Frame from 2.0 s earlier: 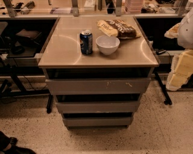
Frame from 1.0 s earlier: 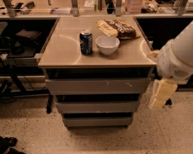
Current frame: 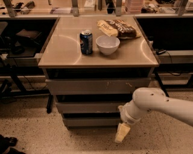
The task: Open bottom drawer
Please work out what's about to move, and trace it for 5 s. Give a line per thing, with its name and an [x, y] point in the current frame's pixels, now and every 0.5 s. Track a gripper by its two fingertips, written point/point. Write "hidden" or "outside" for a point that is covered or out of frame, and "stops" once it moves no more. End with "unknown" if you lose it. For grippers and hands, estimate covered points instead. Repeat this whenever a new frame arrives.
robot gripper: [119, 107]/[117, 141] [116, 109]/[114, 141] [116, 108]/[113, 139] [115, 107]/[112, 136] [115, 109]/[111, 137] [112, 119]/[105, 145] [112, 119]/[105, 145] [112, 118]/[103, 143] [112, 117]/[102, 142] [113, 115]/[103, 139] [112, 114]/[102, 137]

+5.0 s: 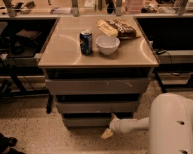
robot gripper: [112, 114]/[102, 137] [109, 117]/[99, 139] [108, 119]/[97, 140] [107, 119]/[95, 140] [106, 118]/[95, 138] [105, 114]/[95, 135] [108, 113]/[97, 134] [110, 112]/[98, 130] [109, 111]/[98, 129] [109, 111]/[98, 127] [107, 112]/[100, 123]

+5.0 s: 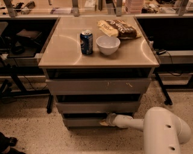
robot gripper: [107, 112]/[100, 123] [104, 115]/[101, 121] [104, 115]/[101, 121] [104, 119]/[102, 125] [106, 122]/[104, 125] [108, 123]/[107, 125] [108, 123]/[107, 125] [109, 121]/[106, 127] [113, 118]/[103, 132] [115, 115]/[101, 135] [113, 114]/[100, 134]

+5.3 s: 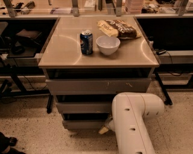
gray drawer: [98, 122] [98, 122] [98, 122] [98, 122] [98, 123] [98, 124] [98, 126] [98, 127] [98, 127] [98, 128] [98, 129]
robot gripper: [111, 113]/[99, 133] [111, 113]/[100, 131] [109, 115]/[101, 129] [107, 117]/[102, 126] [106, 118]/[102, 127] [107, 120]/[103, 129] [107, 123]/[103, 131] [107, 126]/[103, 134] [107, 127]/[103, 135] [107, 128]/[103, 136] [108, 130]/[104, 138]

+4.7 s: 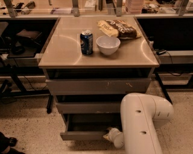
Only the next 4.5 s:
gray drawer: [98, 128] [98, 129] [97, 130] [98, 132] [98, 133] [99, 136] [99, 139] stops
robot gripper: [107, 129]/[103, 137] [108, 131]/[104, 138] [108, 132]/[104, 140] [109, 137]/[105, 144] [109, 138]/[106, 146] [110, 146]/[106, 152] [110, 152]/[107, 153] [110, 152]/[107, 153] [110, 151]/[106, 153] [111, 151]/[106, 153]

